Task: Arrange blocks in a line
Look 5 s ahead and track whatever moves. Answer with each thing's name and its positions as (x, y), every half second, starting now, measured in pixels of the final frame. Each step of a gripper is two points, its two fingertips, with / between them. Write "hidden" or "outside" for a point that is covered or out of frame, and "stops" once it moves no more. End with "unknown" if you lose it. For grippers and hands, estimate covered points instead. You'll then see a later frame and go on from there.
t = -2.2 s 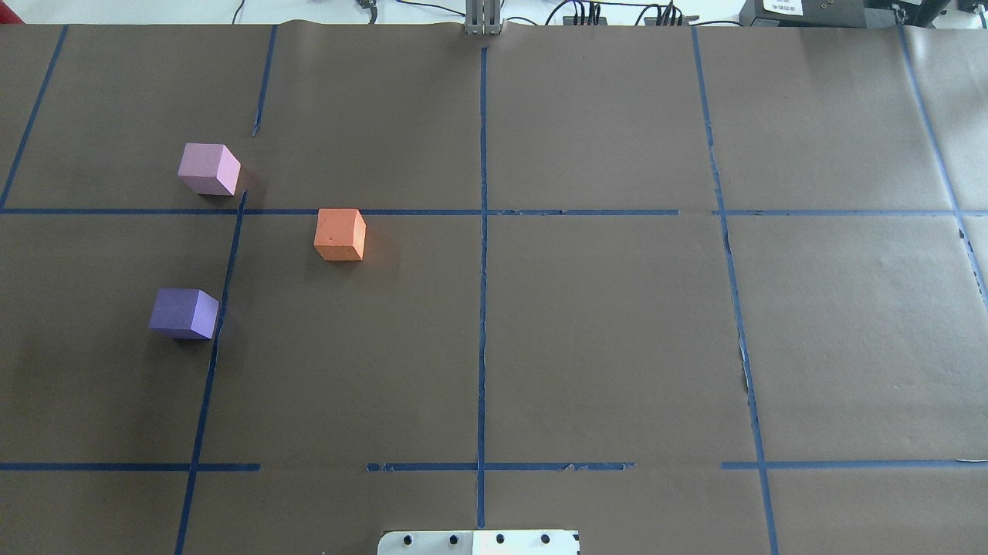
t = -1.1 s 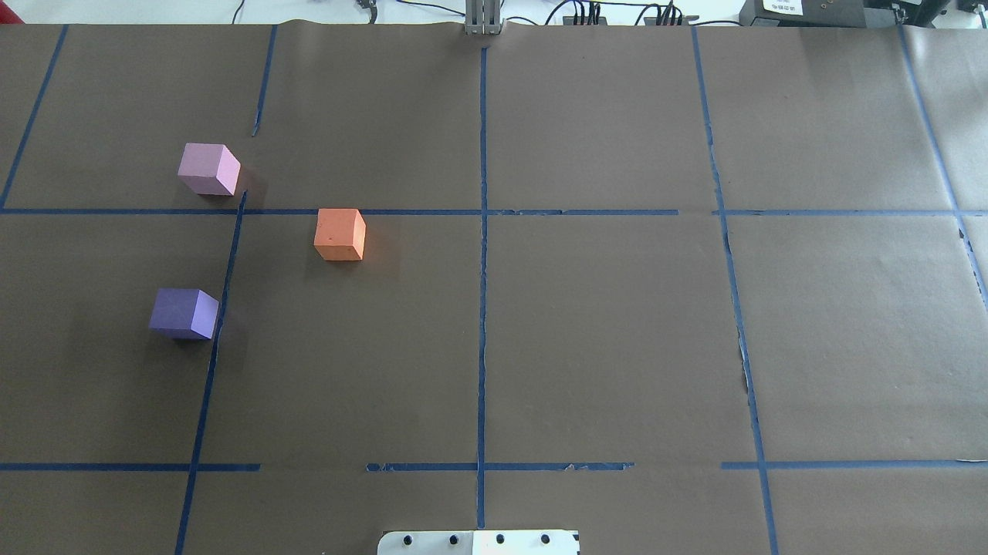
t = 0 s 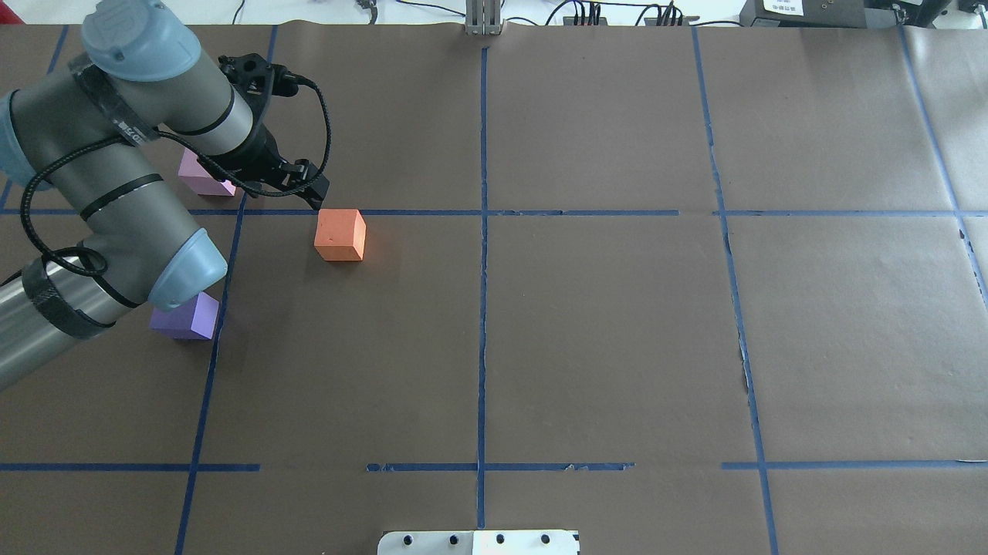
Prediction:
orange block: (340, 234) (340, 234) (340, 234) (340, 234) (340, 234) (342, 228) (338, 219) (241, 202) (176, 220) (179, 226) (193, 231)
robot's left gripper: (258, 193)/(314, 204) (300, 214)/(357, 219) (310, 228)/(367, 227) (312, 233)/(368, 232) (318, 236)/(369, 236) (326, 242)/(367, 242) (324, 212)/(356, 211) (228, 207)/(262, 206) (161, 227)/(194, 228) (170, 232)/(202, 232) (182, 239)/(212, 239)

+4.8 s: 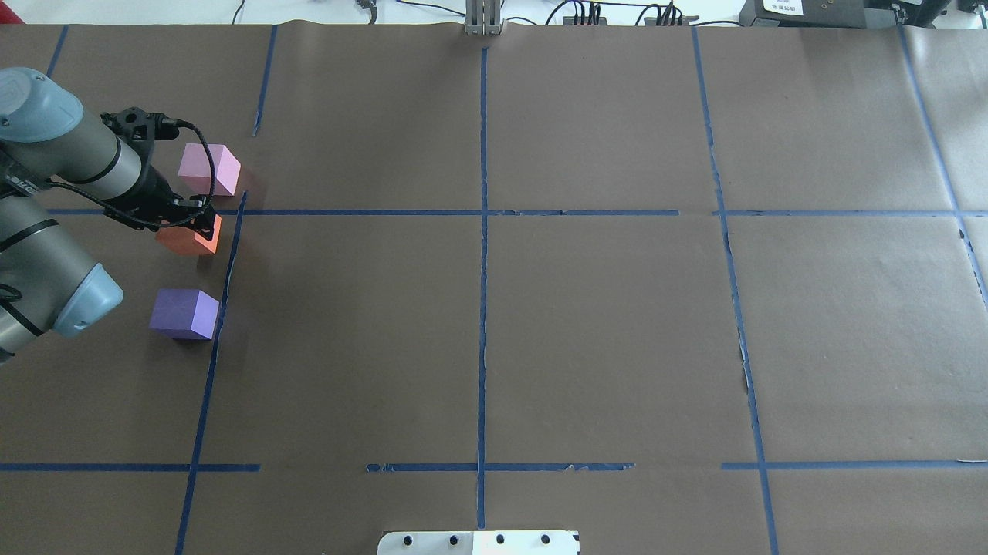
robot's left gripper: (178, 236)/(209, 236) (188, 242)/(219, 243) (189, 245)/(219, 245) (187, 246)/(218, 246) (185, 248)/(216, 247) (176, 247)/(219, 247) (161, 238)/(215, 239) (137, 225)/(194, 227) (47, 162)/(111, 167) outside outside

